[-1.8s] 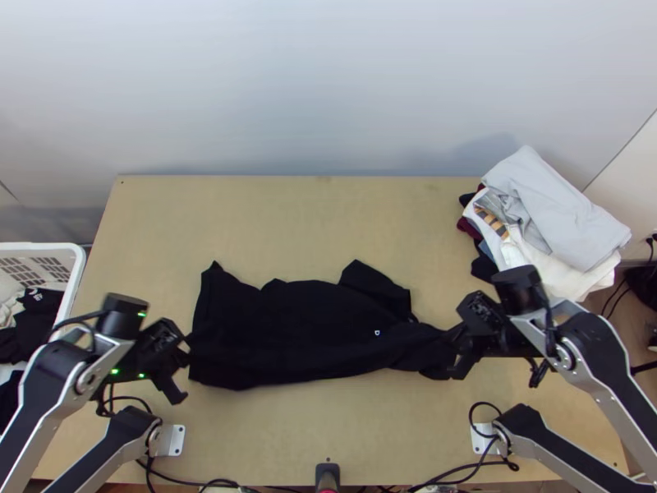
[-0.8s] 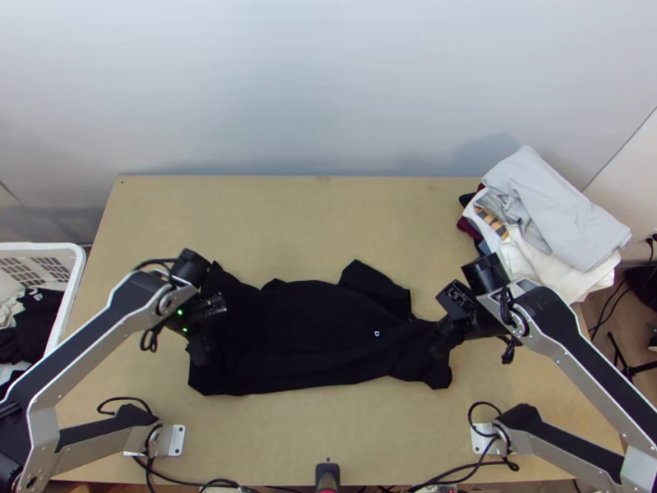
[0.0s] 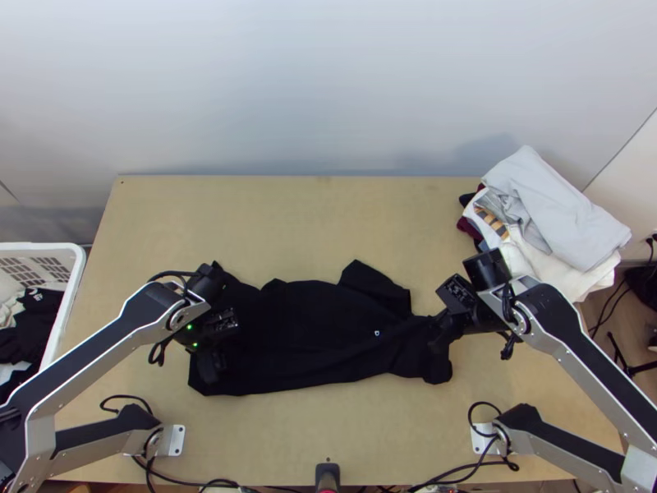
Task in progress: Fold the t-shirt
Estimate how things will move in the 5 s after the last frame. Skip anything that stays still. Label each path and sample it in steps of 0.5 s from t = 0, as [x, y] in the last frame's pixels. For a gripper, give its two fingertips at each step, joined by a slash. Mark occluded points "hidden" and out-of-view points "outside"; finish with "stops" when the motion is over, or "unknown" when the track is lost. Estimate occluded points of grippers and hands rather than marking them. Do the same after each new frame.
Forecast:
black t-shirt: [310, 334] [310, 334] [308, 324] [305, 263] [309, 257] [319, 310] [322, 325] [321, 304] [318, 293] [315, 292] [312, 297]
robot's left gripper: [217, 339]/[224, 367] [216, 343]/[221, 358] [209, 326]/[209, 326] [112, 234]/[112, 234] [25, 195]/[25, 195] [9, 275]/[9, 275] [117, 255]/[117, 255] [177, 231]/[177, 231] [184, 215]/[184, 215] [187, 218]/[187, 218] [190, 237]/[190, 237]
robot's right gripper: [428, 324]/[428, 324] [429, 325]/[429, 325] [435, 309]/[435, 308] [494, 218]/[494, 218] [591, 182]/[591, 182] [655, 253]/[655, 253] [543, 246]/[543, 246] [479, 212]/[479, 212] [458, 194]/[458, 194] [419, 193]/[419, 193] [411, 210]/[411, 210]

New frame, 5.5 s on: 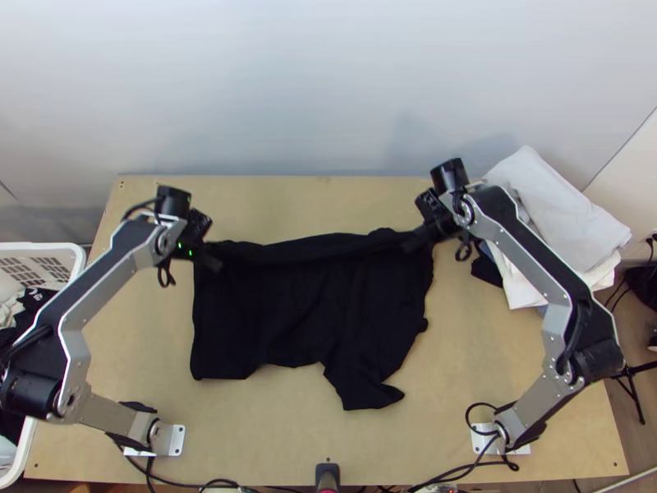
robot's left gripper: [202, 249]/[202, 249] [198, 279]/[200, 280] [174, 258]/[202, 278] [160, 275]/[185, 301] [190, 311]/[204, 346] [210, 340]/[218, 377] [212, 342]/[219, 377] [216, 351]/[222, 385] [212, 353]/[218, 385] [209, 352]/[215, 381] [212, 358]/[216, 376]
robot's right gripper: [418, 238]/[419, 238] [418, 268]/[422, 266] [413, 269]/[441, 251] [413, 287]/[442, 264] [408, 340]/[430, 307] [403, 383]/[415, 343] [397, 408]/[403, 368] [391, 420]/[396, 381] [383, 415]/[388, 383] [379, 399]/[381, 389] [381, 395]/[382, 393]

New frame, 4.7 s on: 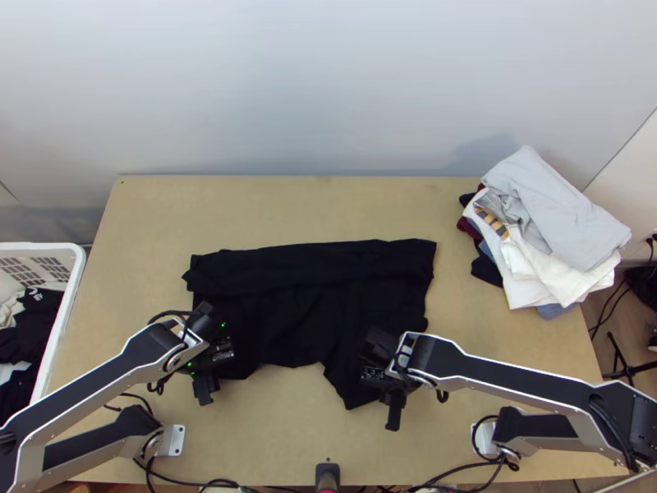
black t-shirt: [312, 309] [312, 309] [315, 317] [316, 319] [312, 303] [310, 293] [311, 290] [311, 289] [309, 288] stops
robot's left gripper: [210, 352]/[216, 380] [213, 363]/[215, 368] [204, 369]/[204, 369] [193, 356]/[193, 356] [186, 315]/[186, 315] [191, 308]/[191, 308] [197, 294]/[197, 294] [202, 289]/[203, 290] [178, 264]/[198, 284] [161, 259]/[184, 278] [165, 280]/[191, 290]
robot's right gripper: [381, 396]/[381, 393] [381, 395]/[381, 393] [395, 403]/[395, 402] [406, 394]/[406, 394] [398, 317]/[399, 317] [382, 264]/[382, 264] [383, 252]/[383, 251] [386, 254]/[388, 252] [384, 256]/[396, 242] [388, 251]/[407, 230] [374, 257]/[375, 255]

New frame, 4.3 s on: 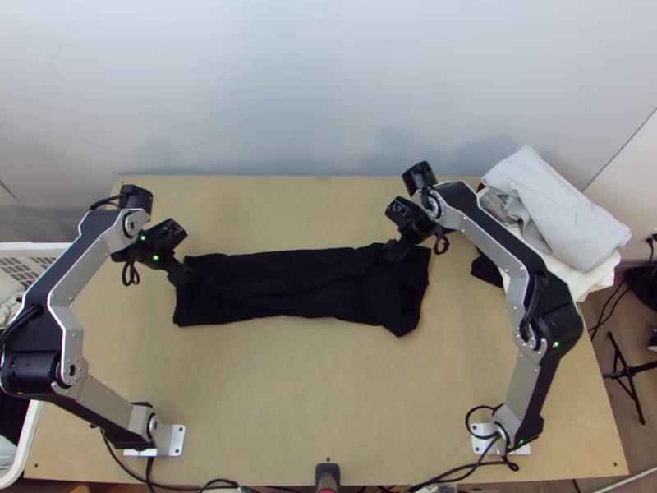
robot's left gripper: [169, 261]/[191, 281] [159, 270]/[184, 284] [163, 283]/[188, 288] [173, 286]/[196, 287] [179, 285]/[202, 285] [177, 285]/[198, 284] [179, 288]/[200, 288] [194, 292]/[214, 291] [210, 286]/[220, 284] [213, 279]/[215, 279] [198, 278]/[199, 278]
robot's right gripper: [385, 256]/[403, 237] [386, 248]/[394, 238] [357, 266]/[357, 266] [359, 274]/[359, 274] [361, 277]/[361, 277] [361, 280]/[362, 280] [362, 281]/[362, 281] [361, 281]/[361, 281] [357, 284]/[357, 284] [356, 281]/[356, 281] [358, 265]/[358, 265]

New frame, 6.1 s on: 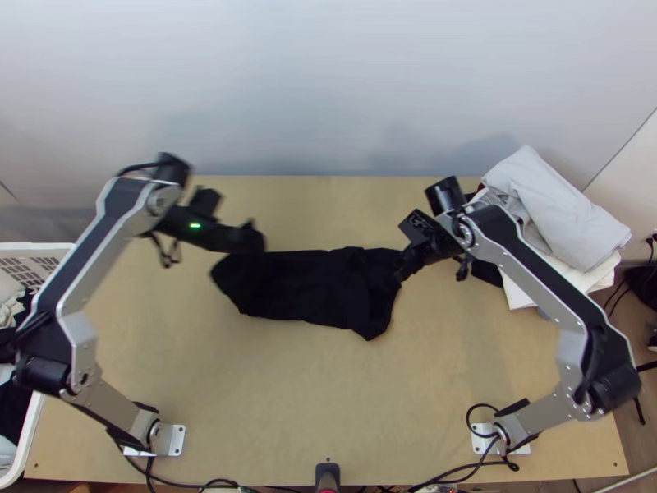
black t-shirt: [311, 286] [326, 287] [342, 288] [345, 289] [345, 289] [345, 291] [344, 293] stops
robot's left gripper: [250, 253]/[251, 253] [341, 262]/[342, 262] [382, 280]/[397, 289] [388, 287]/[404, 306] [332, 271]/[335, 274] [312, 277]/[313, 278] [313, 290]/[313, 290] [307, 294]/[312, 298] [303, 279]/[322, 301] [256, 278]/[276, 299] [228, 283]/[251, 300]
robot's right gripper: [392, 264]/[392, 264] [418, 275]/[418, 275] [435, 284]/[436, 284] [440, 281]/[444, 279] [407, 276]/[409, 274] [360, 263]/[361, 263] [357, 283]/[367, 275] [386, 299]/[410, 280] [395, 299]/[419, 290] [386, 288]/[408, 285] [379, 296]/[401, 292]

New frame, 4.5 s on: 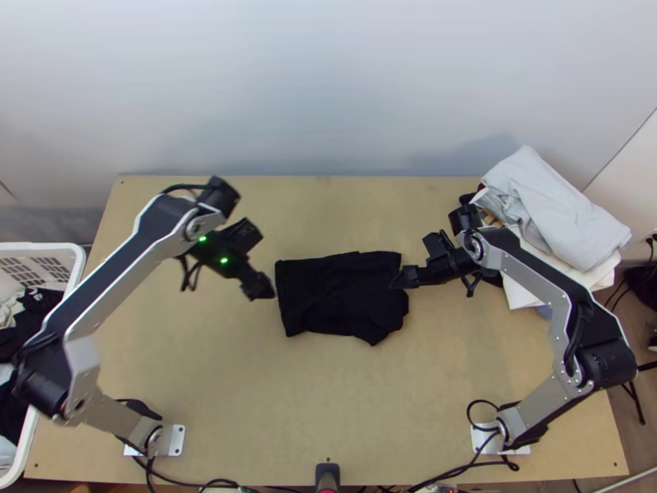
black t-shirt: [343, 296] [342, 296] [337, 295] [330, 288] [364, 249] [437, 172] [505, 146] [548, 148] [547, 179] [549, 195] [550, 196]
robot's left gripper: [256, 278]/[276, 299] [228, 283]/[251, 300] [216, 292]/[240, 308] [203, 308]/[228, 324] [196, 313]/[222, 328] [193, 319]/[219, 333] [189, 332]/[215, 345] stops
robot's right gripper: [386, 288]/[408, 285] [379, 296]/[401, 292] [354, 296]/[375, 290] [345, 291]/[347, 290] [357, 246]/[359, 245] [435, 150]/[437, 149] [521, 118]/[524, 118] [568, 127]/[571, 128] [572, 176]/[575, 177] [574, 219]/[580, 221] [568, 216]/[597, 229]

